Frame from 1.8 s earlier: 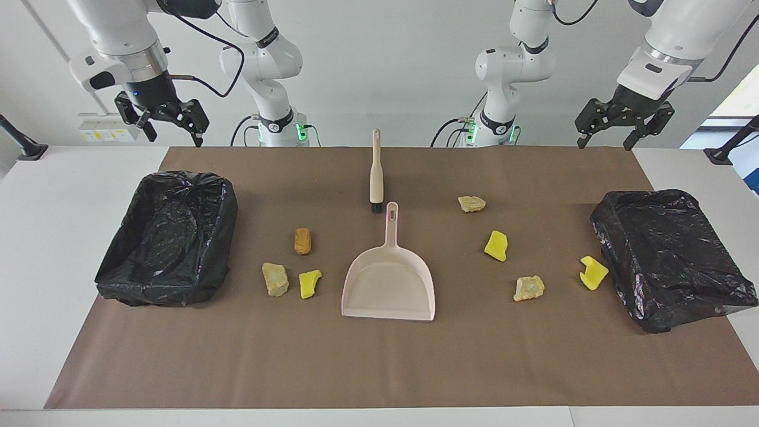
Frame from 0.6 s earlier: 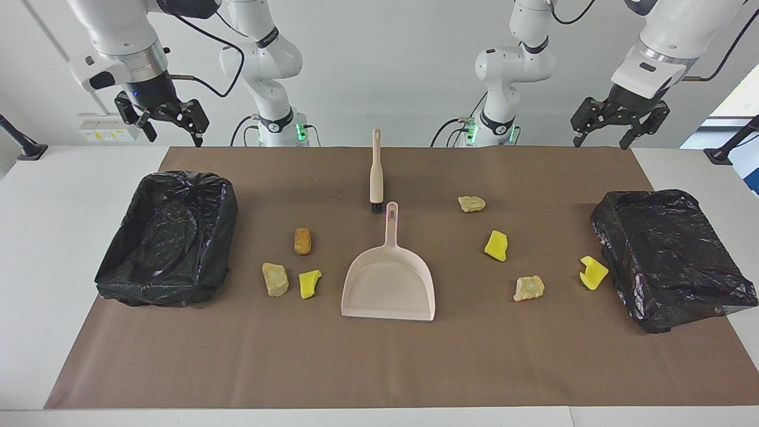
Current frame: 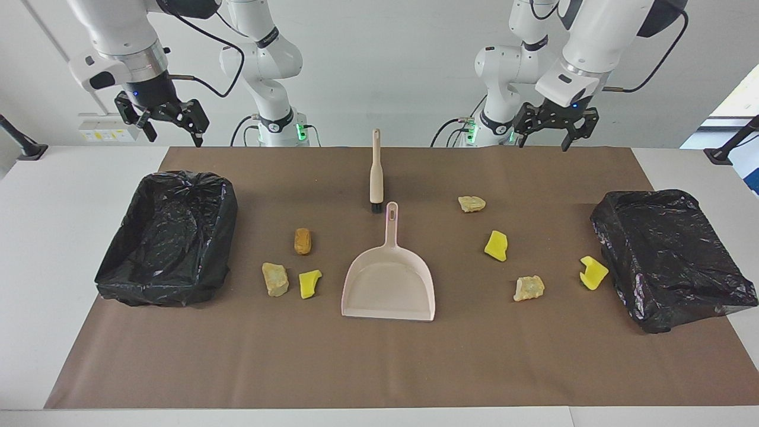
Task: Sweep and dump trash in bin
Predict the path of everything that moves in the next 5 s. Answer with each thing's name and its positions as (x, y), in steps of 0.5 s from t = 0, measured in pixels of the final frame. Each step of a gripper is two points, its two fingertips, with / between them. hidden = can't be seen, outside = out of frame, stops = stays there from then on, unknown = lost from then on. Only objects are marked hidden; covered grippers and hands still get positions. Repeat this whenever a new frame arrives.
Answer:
beige hand brush: (376, 173) (376, 173) (376, 173) (376, 173) (376, 173) (376, 173) (376, 173) (387, 170) (410, 165) (455, 176) (503, 215)
small pale bread piece: (472, 204) (472, 204) (472, 204) (472, 204) (472, 204) (472, 204) (472, 204) (472, 204) (472, 204) (476, 205) (515, 217)
robot's left gripper: (524, 145)/(565, 148) (448, 152)/(485, 155) (397, 148)/(429, 151) (369, 149)/(397, 153) (364, 148)/(390, 153) (369, 154)/(386, 157) (369, 156)/(383, 159) (380, 154)/(387, 155) (423, 144)/(431, 145) (459, 155)/(467, 157) (509, 196)/(517, 198)
robot's right gripper: (155, 139)/(198, 144) (155, 139)/(198, 144) (155, 139)/(198, 144) (155, 139)/(198, 144) (170, 144)/(213, 147) (204, 184)/(246, 185) (273, 228)/(312, 229) (280, 233)/(319, 233) (281, 233)/(320, 234) (309, 225)/(346, 226) (365, 221)/(398, 223)

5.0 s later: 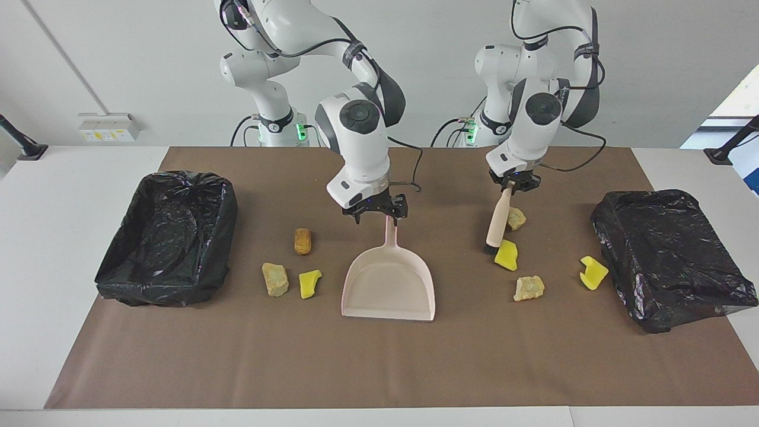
beige hand brush: (500, 215) (546, 226) (590, 236) (611, 244) (580, 241) (537, 228) (530, 220) (552, 267) (562, 281) (542, 265) (477, 236)
pink dustpan: (389, 276) (389, 276) (387, 277) (380, 271) (371, 246) (366, 222) (362, 216) (378, 221) stops
yellow sponge chunk: (506, 255) (511, 260) (515, 264) (515, 264) (515, 264) (513, 264) (504, 266) (503, 266) (503, 266) (490, 258) (441, 234)
pale bread piece: (529, 288) (529, 288) (529, 288) (529, 288) (529, 288) (529, 288) (529, 288) (529, 288) (529, 288) (511, 279) (452, 255)
notched yellow sponge piece: (593, 273) (593, 273) (593, 273) (589, 271) (576, 266) (533, 251) (521, 248) (519, 248) (519, 248) (519, 248) (464, 229)
robot's left gripper: (507, 194)/(515, 196) (546, 199)/(556, 201) (610, 217)/(621, 217) (594, 221)/(604, 221) (562, 209)/(572, 210) (523, 195)/(533, 195) (533, 207)/(543, 209) (566, 252)/(576, 256) (565, 250)/(575, 255) (526, 227)/(534, 232) (470, 211)/(478, 214)
robot's right gripper: (362, 221)/(396, 223) (373, 221)/(404, 224) (382, 226)/(393, 227) (373, 214)/(385, 213) (331, 186)/(342, 182) (314, 186)/(320, 177) (320, 200)/(324, 191) (333, 206)/(337, 198) stops

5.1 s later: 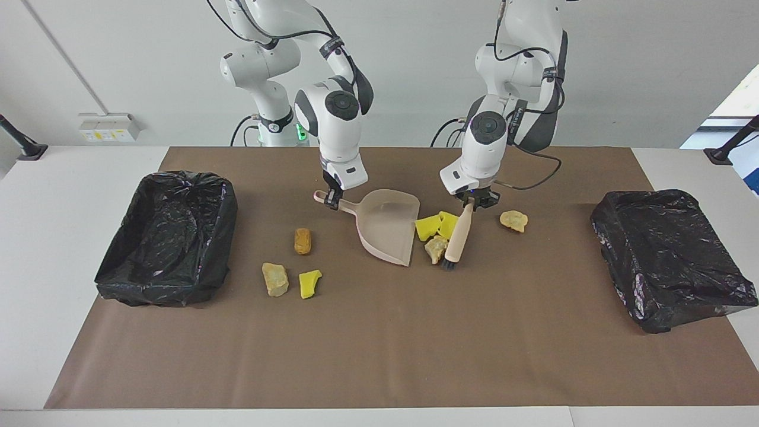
beige hand brush: (460, 229) (494, 214) (532, 207) (526, 213) (471, 222) (435, 218) (415, 207) (420, 195) (434, 179) (423, 160) (410, 159)
pink dustpan: (382, 223) (382, 223) (382, 223) (382, 223) (382, 223) (382, 223) (382, 223) (382, 223) (382, 223) (378, 226) (351, 226)
small pale bread piece: (514, 221) (514, 221) (514, 221) (504, 222) (457, 216) (424, 208) (407, 205) (402, 206) (402, 206) (398, 209) (375, 208)
yellow sponge chunk: (428, 228) (428, 228) (428, 228) (428, 228) (414, 230) (393, 226) (377, 225) (372, 228) (372, 228) (367, 230) (337, 229)
pale bread piece: (436, 249) (439, 250) (439, 250) (439, 250) (436, 251) (414, 245) (396, 241) (392, 243) (391, 243) (386, 247) (356, 248)
notched yellow sponge piece: (448, 224) (456, 229) (457, 229) (457, 229) (430, 222) (406, 214) (389, 211) (383, 212) (383, 212) (378, 215) (352, 213)
robot's left gripper: (467, 207)/(475, 210) (487, 187)/(496, 186) (528, 188)/(536, 185) (506, 195)/(514, 192) (460, 201)/(469, 202) (418, 189)/(426, 191) (400, 179)/(408, 182) (415, 167)/(424, 168) (432, 159)/(440, 158) (413, 139)/(421, 138) (400, 144)/(407, 143)
robot's right gripper: (334, 209)/(338, 200) (334, 209)/(338, 200) (334, 209)/(338, 200) (334, 209)/(338, 200) (334, 209)/(338, 200) (334, 209)/(338, 200) (334, 209)/(338, 200) (334, 209)/(338, 200) (334, 209)/(338, 200) (333, 209)/(337, 201) (302, 207)/(307, 198)

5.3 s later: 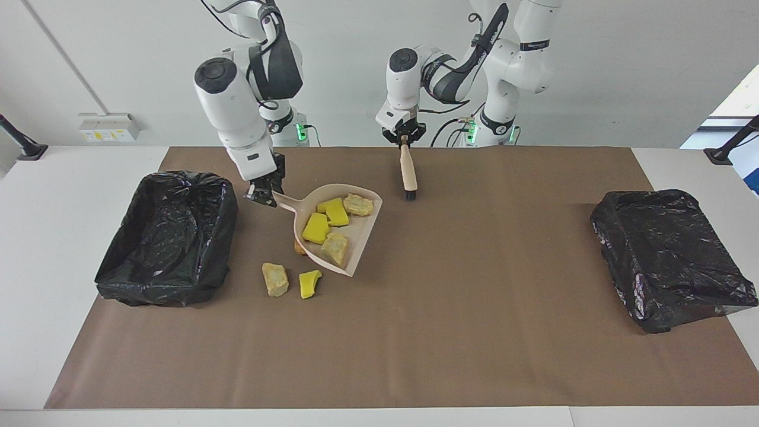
pink dustpan: (331, 224) (261, 222) (182, 221) (123, 215) (108, 213) (108, 213) (102, 209) (96, 197) (109, 188) (176, 214) (245, 243)
small pale bread piece: (358, 205) (292, 202) (217, 202) (161, 198) (147, 196) (162, 202) (194, 214) (194, 215) (194, 215) hidden (194, 215)
yellow sponge chunk: (315, 228) (245, 224) (164, 222) (104, 215) (92, 215) (107, 218) (141, 224) (162, 234) (158, 235) hidden (158, 235)
pale bread piece: (334, 248) (258, 247) (175, 246) (118, 240) (112, 240) (124, 243) (139, 247) (163, 255) (163, 255) hidden (163, 255)
notched yellow sponge piece: (333, 211) (266, 209) (189, 207) (132, 201) (118, 199) (134, 204) (168, 212) (171, 211) (169, 213) hidden (168, 213)
robot's left gripper: (399, 148)/(407, 147) (397, 148)/(410, 147) (415, 152)/(446, 151) (477, 142)/(516, 143) (534, 125)/(578, 128) (550, 130)/(593, 134) (553, 132)/(598, 137) (572, 133)/(617, 138) (578, 133)/(622, 136) stops
robot's right gripper: (274, 205)/(280, 196) (194, 199)/(203, 189) (110, 192)/(121, 182) (51, 183)/(63, 174) (31, 182)/(41, 172) (35, 188)/(42, 177) (32, 190)/(39, 178) (13, 158)/(21, 146) (40, 132)/(55, 124) (158, 159)/(174, 154) (276, 207)/(289, 204)

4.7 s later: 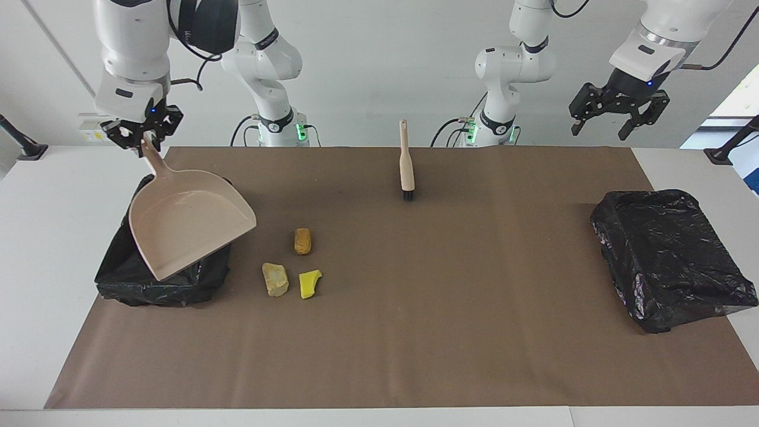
pink dustpan: (186, 217) (277, 258) (378, 268) (400, 272) (415, 275) stops
robot's left gripper: (578, 132)/(622, 136) (578, 132)/(622, 136) (578, 132)/(622, 136) (578, 132)/(622, 136) (577, 132)/(621, 135) (577, 131)/(621, 135) (573, 136)/(617, 139) (504, 188)/(546, 192) (424, 230)/(460, 232) (403, 232)/(435, 235) (402, 234)/(434, 237)
robot's right gripper: (202, 176)/(217, 172) (309, 212)/(321, 210) (366, 209)/(378, 208) (392, 222)/(404, 221) (406, 223)/(418, 223) (398, 224)/(425, 223) (370, 192)/(406, 192) (377, 144)/(408, 143) (386, 137)/(414, 136) (389, 142)/(416, 143) (395, 145)/(410, 145)

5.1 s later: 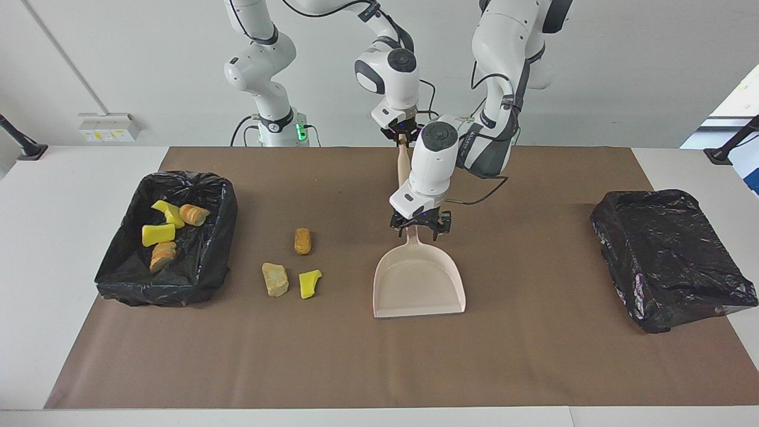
beige hand brush: (404, 163) (396, 165) (391, 166) (267, 225) (242, 258) (268, 258) (303, 252) (354, 224) (342, 208) (304, 204) (290, 198)
pink dustpan: (417, 274) (418, 274) (416, 275) (428, 273) (427, 258) (424, 249) (423, 243) (426, 239) stops
orange-brown nugget: (302, 241) (302, 241) (302, 241) (302, 241) (302, 241) (309, 238) (318, 234) (317, 216) stops
pale bread chunk: (275, 279) (275, 279) (275, 279) (275, 279) (275, 279) (295, 273) (321, 266) (390, 240) (403, 234) stops
small yellow sponge wedge: (310, 283) (310, 283) (310, 283) (310, 283) (310, 283) (322, 281) (339, 278) (392, 270) (398, 264) stops
robot's left gripper: (402, 236)/(433, 239) (410, 240)/(423, 241) (428, 243)/(440, 246) (454, 240)/(463, 247) (459, 233)/(465, 242) (449, 224)/(453, 233) (456, 219)/(460, 227) stops
robot's right gripper: (398, 145)/(408, 146) (393, 147)/(401, 148) (350, 153)/(358, 154) (260, 198)/(269, 198) (224, 229)/(234, 228) (265, 230)/(274, 228) (320, 216)/(329, 214) (373, 192)/(380, 189) (331, 176)/(340, 174) (287, 171)/(296, 172) (289, 171)/(298, 172)

